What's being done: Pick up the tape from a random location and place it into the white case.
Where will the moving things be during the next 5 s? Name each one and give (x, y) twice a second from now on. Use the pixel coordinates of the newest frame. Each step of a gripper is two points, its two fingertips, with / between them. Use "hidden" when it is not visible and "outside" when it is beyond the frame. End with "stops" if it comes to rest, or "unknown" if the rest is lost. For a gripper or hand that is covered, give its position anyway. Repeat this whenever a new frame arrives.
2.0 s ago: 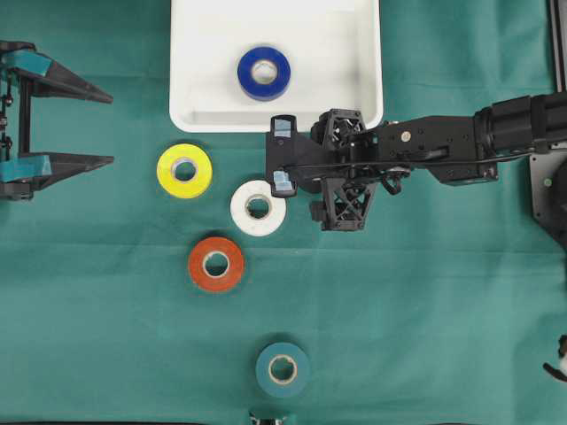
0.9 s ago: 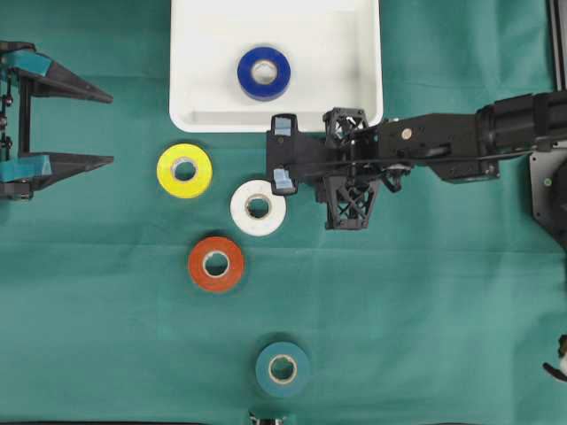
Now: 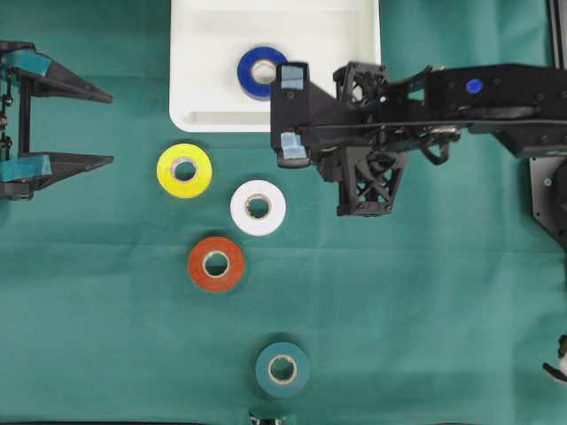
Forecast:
black tape roll: (343, 156) (356, 138) (359, 134) (359, 134) (359, 134) hidden hidden hidden hidden hidden (327, 5)
robot's right gripper: (322, 169)/(324, 149) (333, 152)/(335, 129) (334, 149)/(337, 126) (335, 149)/(337, 126) (335, 149)/(337, 126) (334, 135)/(337, 112) (333, 61)/(338, 39) (348, 0)/outside outside outside (312, 27)/(319, 9)

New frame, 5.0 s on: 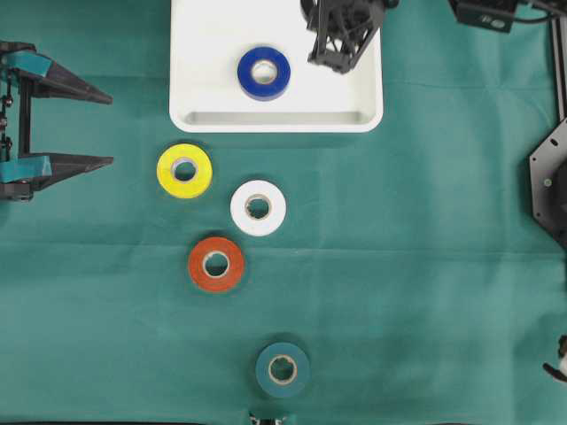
black tape roll: (327, 5) (323, 47) (324, 57) stops
robot's right gripper: (312, 28)/(319, 9) (309, 70)/(316, 54) (311, 76)/(318, 61) (306, 88)/(324, 48) (305, 91)/(327, 43) (317, 67)/(342, 14) (341, 24)/outside (355, 10)/outside (335, 44)/outside (307, 133)/(320, 60) (377, 133)/(388, 59)

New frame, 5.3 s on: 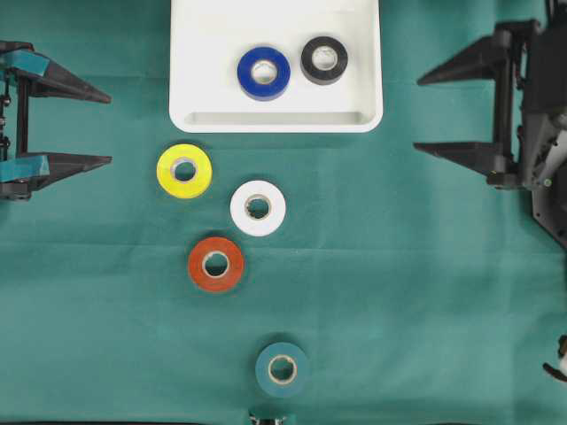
robot's left gripper: (111, 95)/(110, 167) (111, 95)/(110, 167) (111, 96)/(109, 168) (110, 97)/(109, 168) (111, 147)/(96, 219) (99, 212)/(65, 283) (105, 215)/(71, 285) (152, 234)/(120, 306) (220, 245)/(192, 317) (216, 240)/(189, 310) (210, 229)/(186, 297)
robot's right gripper: (417, 150)/(424, 79) (429, 158)/(437, 99) (424, 162)/(431, 103) stops

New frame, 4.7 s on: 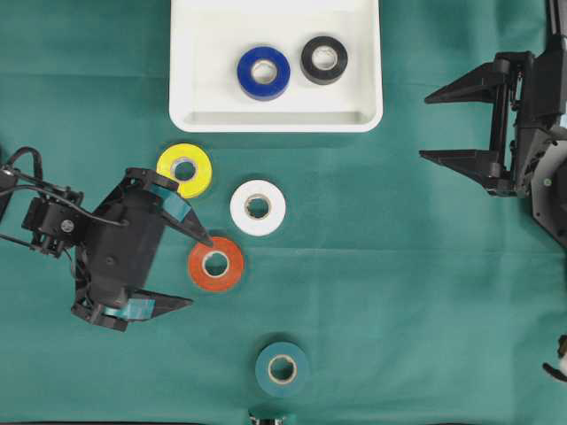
robot's left gripper: (212, 240)/(185, 309) (210, 226)/(186, 294) (212, 226)/(188, 295) (213, 227)/(189, 295) (222, 238)/(198, 303) (226, 248)/(203, 308) (224, 255)/(202, 312) (220, 259)/(197, 313) (211, 279)/(205, 292) (210, 279)/(205, 292) (204, 277)/(198, 291)

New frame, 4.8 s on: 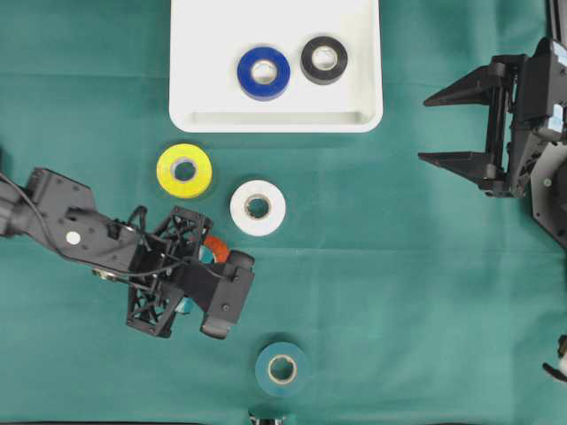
red tape roll: (207, 263) (210, 253) (205, 245) (197, 237) (196, 231) (199, 216) (212, 83) (198, 0) (212, 0) (226, 0) (228, 13)
robot's left gripper: (203, 277)/(198, 290) (210, 276)/(203, 291) (200, 263)/(192, 282) (190, 253)/(183, 273) (192, 250)/(184, 270) (197, 234)/(190, 255) (220, 99)/(218, 118) outside/(212, 13) outside/(225, 9) outside/(238, 14) (233, 3)/(235, 20)

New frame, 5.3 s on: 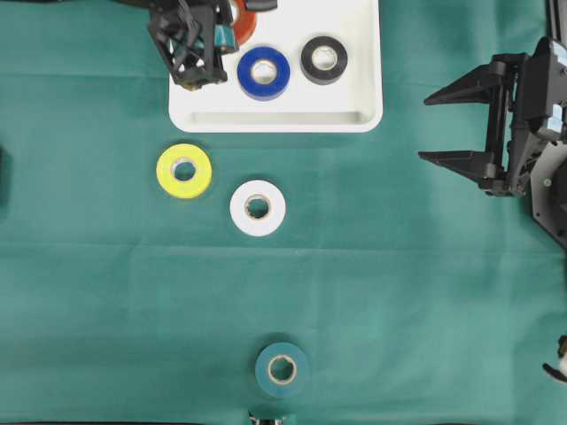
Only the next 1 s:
red tape roll: (229, 20) (225, 49) (220, 48)
robot's left gripper: (234, 30)/(236, 46) (232, 56)/(235, 70) (227, 58)/(230, 70)

